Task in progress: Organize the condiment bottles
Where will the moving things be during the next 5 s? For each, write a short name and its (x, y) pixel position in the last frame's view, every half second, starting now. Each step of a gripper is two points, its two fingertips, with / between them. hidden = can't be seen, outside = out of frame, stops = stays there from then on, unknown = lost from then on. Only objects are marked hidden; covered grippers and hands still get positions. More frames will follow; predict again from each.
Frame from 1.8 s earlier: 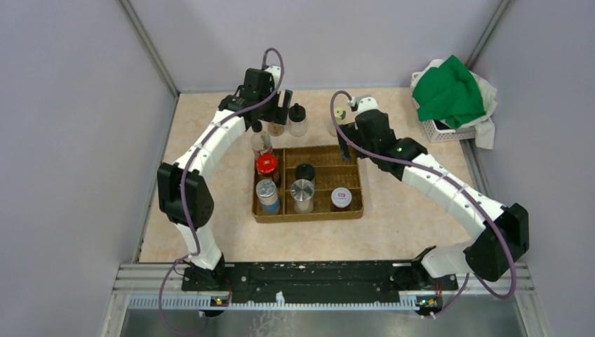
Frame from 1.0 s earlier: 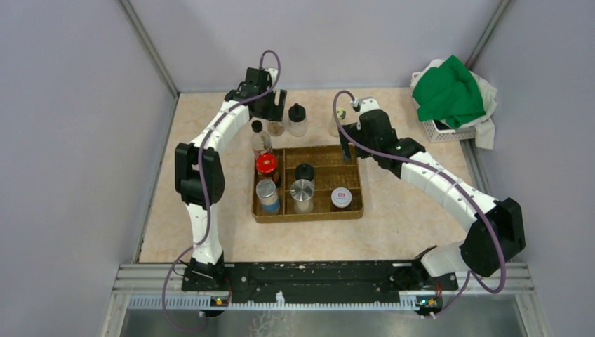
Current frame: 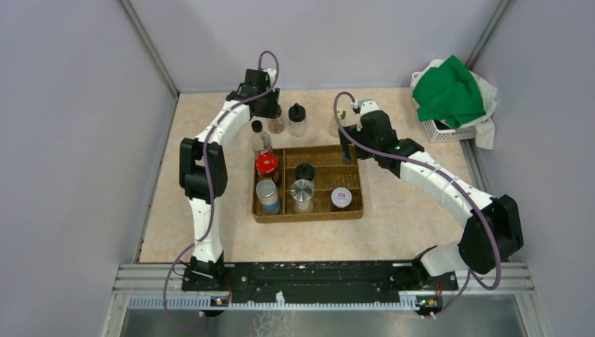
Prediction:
black-capped brown spice bottle: (275, 119) (279, 111) (280, 110) (280, 110) (280, 110) (280, 110) (280, 110) (276, 111) (268, 103) (262, 91) (266, 84)
robot's left gripper: (267, 114)/(277, 115) (264, 116)/(278, 118) (261, 105)/(283, 108) (268, 104)/(289, 107) (271, 96)/(292, 99) (271, 102)/(291, 104) (273, 102)/(289, 104) (270, 103)/(286, 105) (261, 99)/(277, 101) (254, 83)/(272, 85) (249, 69)/(269, 72)

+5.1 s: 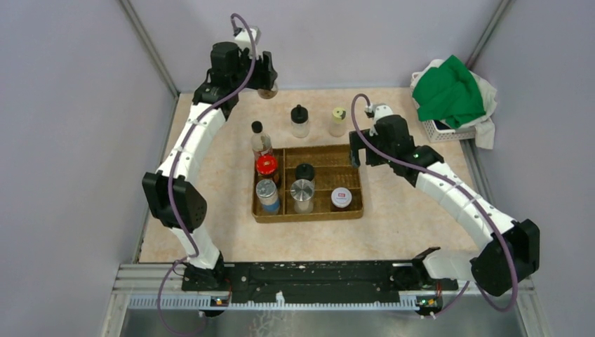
black-capped brown spice bottle: (267, 82) (300, 111) (308, 137) (305, 150) stops
robot's left gripper: (257, 71)/(276, 74) (299, 93)/(317, 102) (302, 127)/(319, 135) (301, 138)/(318, 146) (304, 139)/(320, 146) (303, 139)/(320, 146) (301, 144)/(317, 150) (299, 147)/(317, 153) (297, 141)/(317, 148) (288, 114)/(310, 122) (285, 118)/(286, 118)
robot's right gripper: (351, 155)/(378, 150) (355, 157)/(382, 151) (357, 158)/(385, 153) (357, 160)/(385, 155) (357, 160)/(385, 155) (357, 164)/(385, 159) (356, 165)/(384, 159) (356, 166)/(383, 161) (354, 166)/(381, 160) (352, 166)/(379, 161) (346, 139)/(374, 133)

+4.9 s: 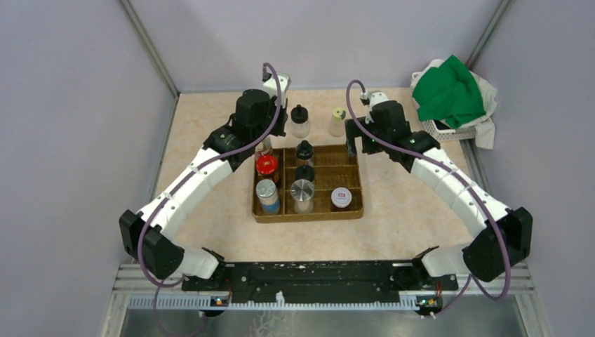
yellow-capped shaker bottle: (337, 122) (337, 122) (337, 122) (337, 122) (337, 122) (337, 122) (337, 122) (337, 123) (339, 121) (341, 139) (341, 167)
robot's left gripper: (284, 116)/(287, 116) (280, 119)/(283, 120) (260, 118)/(288, 126) (251, 120)/(279, 126) (243, 128)/(271, 131) (233, 139)/(262, 139) (231, 149)/(259, 147) stops
robot's right gripper: (348, 145)/(375, 139) (346, 122)/(373, 117) (340, 118)/(364, 114) (332, 120)/(355, 116) (328, 115)/(350, 111) (328, 117)/(349, 114) (333, 117)/(343, 115) (333, 116)/(344, 114) (336, 115)/(347, 112) (339, 135)/(351, 131) (335, 167)/(346, 162)

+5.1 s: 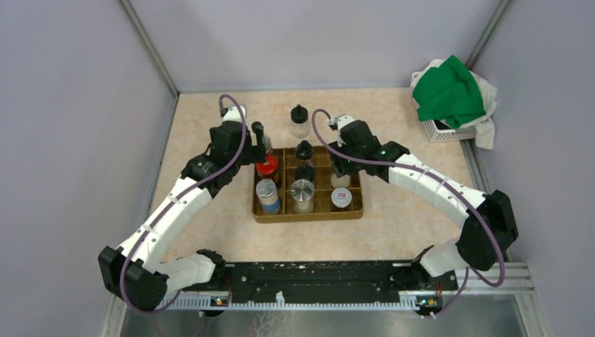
robot's left gripper: (232, 149)/(261, 148) (232, 149)/(261, 148) (232, 149)/(261, 148) (232, 149)/(261, 148) (232, 149)/(261, 148) (229, 153)/(258, 150) (225, 173)/(253, 167) (226, 195)/(253, 187) (226, 207)/(253, 199) (225, 188)/(253, 180) (226, 182)/(254, 175)
robot's right gripper: (335, 168)/(347, 163) (335, 167)/(346, 162) (333, 172)/(344, 167) (330, 173)/(347, 165) (328, 168)/(347, 160) (323, 125)/(341, 118) (329, 138)/(344, 132) (331, 140)/(345, 134) (330, 142)/(343, 137) (312, 118)/(327, 111) (295, 131)/(312, 121)

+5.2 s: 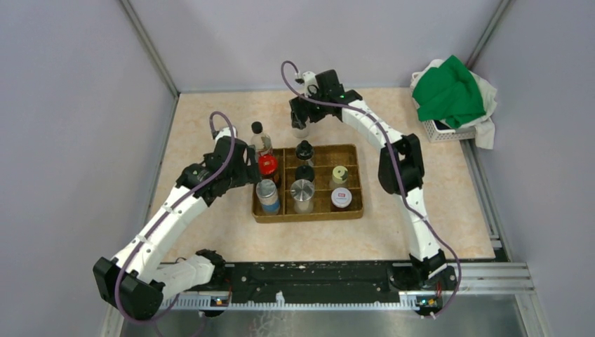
black-capped white powder bottle: (299, 121) (299, 121) (301, 123) (309, 126) (331, 93) (344, 133) (338, 145) (335, 151) stops
robot's left gripper: (228, 178)/(256, 173) (233, 170)/(261, 167) (234, 167)/(262, 165) (233, 168)/(261, 165) (236, 132)/(264, 132) (245, 113)/(272, 115) (240, 115)/(268, 117) (240, 120)/(268, 122) stops
robot's right gripper: (292, 126)/(309, 115) (285, 127)/(303, 116) (289, 118)/(302, 112) (297, 122)/(311, 115) (319, 86)/(336, 77) (333, 129)/(349, 121) (325, 140)/(340, 132) (323, 146)/(337, 139) (322, 148)/(336, 141) (323, 148)/(338, 141) (326, 135)/(346, 127)

